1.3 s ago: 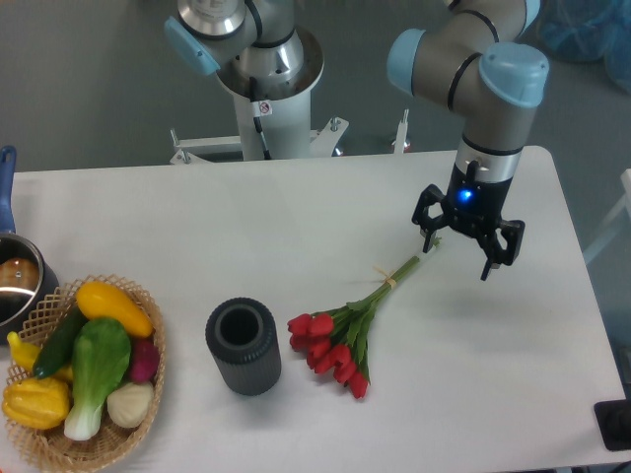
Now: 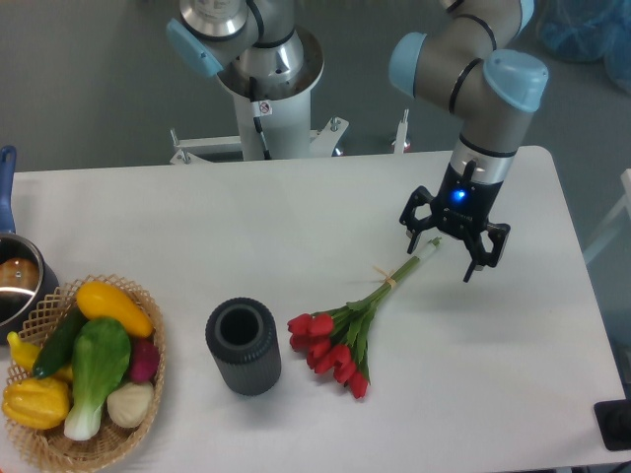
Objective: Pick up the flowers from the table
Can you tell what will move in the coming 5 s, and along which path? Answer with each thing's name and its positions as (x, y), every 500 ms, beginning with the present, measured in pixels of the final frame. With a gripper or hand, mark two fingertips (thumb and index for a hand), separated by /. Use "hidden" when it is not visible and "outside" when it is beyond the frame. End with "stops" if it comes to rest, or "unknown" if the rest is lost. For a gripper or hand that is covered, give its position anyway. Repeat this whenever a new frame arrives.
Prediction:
red tulip bouquet: (352, 323) (352, 323) (352, 323) (352, 323) (352, 323) (352, 323) (352, 323) (352, 323) (352, 323) (356, 329) (385, 348)
human hand: outside outside outside outside outside outside outside outside outside (224, 470)/(255, 433) (214, 441)/(256, 400)
gripper: (463, 279)/(411, 253) (441, 281)/(394, 254) (415, 299)/(372, 269) (404, 306)/(364, 275) (394, 304)/(355, 274) (394, 307)/(353, 279) (392, 310)/(351, 283) (383, 307)/(360, 292) (379, 305)/(364, 295) (375, 302)/(371, 299) (402, 311)/(397, 308)

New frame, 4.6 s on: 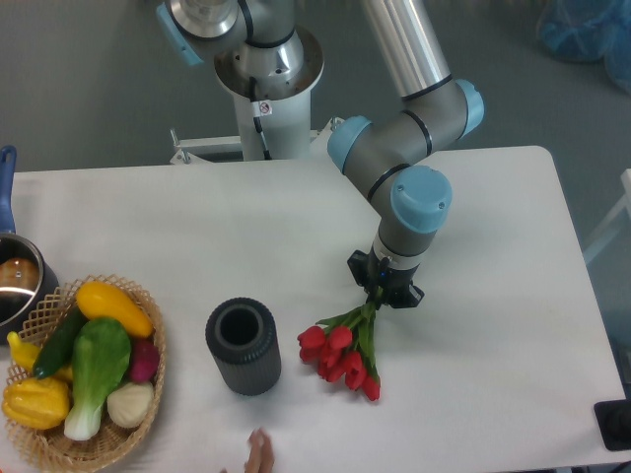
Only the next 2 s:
red tulip bouquet: (357, 330) (388, 350) (406, 341) (419, 324) (433, 306)
human hand: (224, 470)/(255, 433) (213, 437)/(256, 395) outside outside outside
gripper: (376, 303)/(371, 300) (406, 313)/(401, 310) (452, 321)/(445, 318) (444, 315)/(435, 311) (434, 302)/(425, 298)

